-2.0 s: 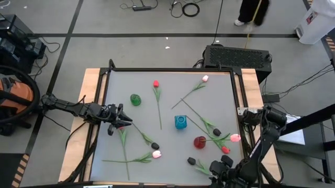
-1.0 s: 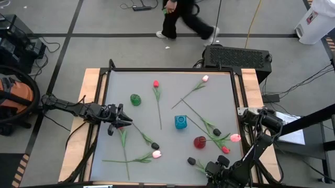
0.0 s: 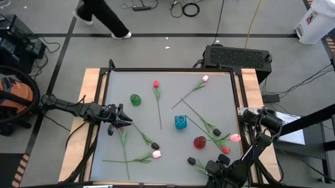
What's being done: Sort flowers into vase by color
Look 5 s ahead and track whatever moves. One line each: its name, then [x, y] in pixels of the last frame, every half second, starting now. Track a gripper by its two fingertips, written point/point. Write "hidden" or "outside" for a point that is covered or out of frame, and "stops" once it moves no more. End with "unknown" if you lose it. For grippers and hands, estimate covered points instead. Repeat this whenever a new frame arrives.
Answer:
black tulip: [205, 170] [205, 170] [205, 170] [206, 169] [207, 169] [207, 170] [207, 171] [212, 174] [217, 175] [222, 172] [228, 160]
robot's left gripper: [132, 122]/[131, 125] [132, 122]/[131, 125] [132, 122]/[131, 125] [132, 122]/[131, 125] [132, 122]/[131, 125] [132, 122]/[131, 125] [132, 121]/[131, 125] [132, 117]/[130, 120] [122, 106]/[120, 109] [121, 96]/[119, 100] [131, 90]/[129, 94]
robot's right gripper: [209, 176]/[212, 169] [208, 177]/[211, 170] [209, 177]/[212, 170] [211, 176]/[212, 172] [212, 175]/[212, 174] [212, 175]/[212, 175] [211, 176]/[211, 176] [216, 179]/[216, 179] [222, 178]/[222, 178] [224, 178]/[224, 178] [225, 160]/[225, 160]

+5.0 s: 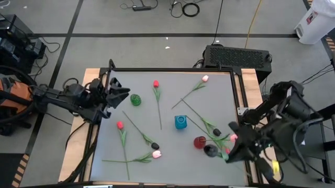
black tulip: [228, 160] [219, 124] [203, 87] [188, 81] [172, 84] [157, 87] [156, 88] [155, 90] [155, 91] [155, 91] [150, 84]
robot's left gripper: [131, 90]/[129, 94] [126, 72]/[126, 76] [139, 65]/[139, 69] [151, 69]/[152, 73] [157, 79]/[158, 83] [158, 86]/[158, 90] [158, 87]/[158, 91] [158, 87]/[158, 91] [158, 89]/[158, 89] [158, 89]/[158, 90] [155, 83]/[155, 84]
robot's right gripper: [225, 160]/[225, 160] [216, 121]/[216, 121] [201, 88]/[201, 88] [181, 77]/[181, 77] [163, 87]/[163, 87] [157, 90]/[157, 90] [157, 91]/[157, 91] [156, 95]/[156, 95] [156, 96]/[156, 96] [156, 98]/[157, 95] [162, 96]/[164, 90]

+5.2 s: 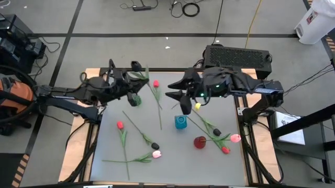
black tulip: [146, 80] [128, 76] [120, 78] [120, 79] [122, 77] [123, 76] [122, 76] [125, 77] [129, 80] [135, 82] [138, 83]
robot's left gripper: [148, 78]/[148, 79] [128, 72]/[128, 72] [123, 76]/[124, 76] [121, 77]/[121, 78] [126, 76]/[126, 76] [125, 73]/[126, 74] [125, 73]/[125, 73] [126, 74]/[127, 74] [131, 76]/[132, 77] [132, 78]/[134, 80] [125, 82]/[128, 84]
robot's right gripper: [166, 94]/[168, 87] [180, 88]/[182, 81] [184, 88]/[186, 81] [188, 92]/[190, 85] [191, 91]/[192, 84] stops

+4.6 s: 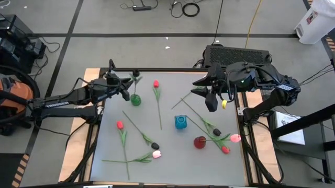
black tulip: [136, 83] [139, 83] [143, 84] stops
robot's left gripper: [131, 79]/[133, 81] [125, 83]/[127, 85] [129, 105]/[128, 108] [136, 125]/[135, 128] [141, 136]/[139, 140] [146, 133]/[143, 139] [146, 136]/[143, 142] [147, 135]/[144, 141] [147, 135]/[145, 141] [147, 136]/[145, 140] [146, 137]/[146, 138]

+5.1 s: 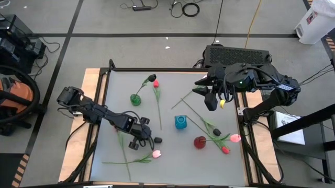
black tulip: [143, 135] [143, 124] [137, 110] [123, 91] [109, 72] [98, 75] [98, 72] [113, 76] [112, 68] [117, 68] [123, 70]
robot's left gripper: [146, 137]/[146, 137] [150, 127]/[150, 128] [149, 106]/[149, 106] [126, 80]/[126, 80] [111, 69]/[111, 70] [99, 69]/[99, 70] [101, 68]/[101, 68] [114, 72]/[114, 72] [113, 65]/[113, 65] [120, 64]/[120, 64] [127, 67]/[127, 67]

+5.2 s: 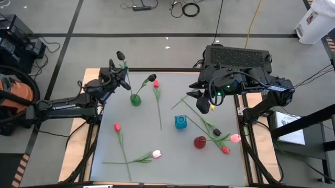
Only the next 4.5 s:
black tulip: [126, 70] [125, 69] [127, 71] [129, 74] [133, 77] stops
robot's left gripper: [127, 67]/[128, 67] [126, 65]/[126, 65] [128, 67]/[128, 67] [130, 70]/[131, 71] [133, 76]/[136, 79] [133, 79]/[135, 81] [126, 73]/[127, 76] [124, 70]/[125, 74] stops
robot's right gripper: [187, 93]/[189, 87] [187, 93]/[189, 87] [188, 94]/[190, 88] [188, 94]/[190, 88] [188, 94]/[190, 88] [188, 94]/[190, 88] [193, 95]/[195, 89] [218, 88]/[220, 82] [241, 77]/[244, 71] [240, 87]/[244, 83]

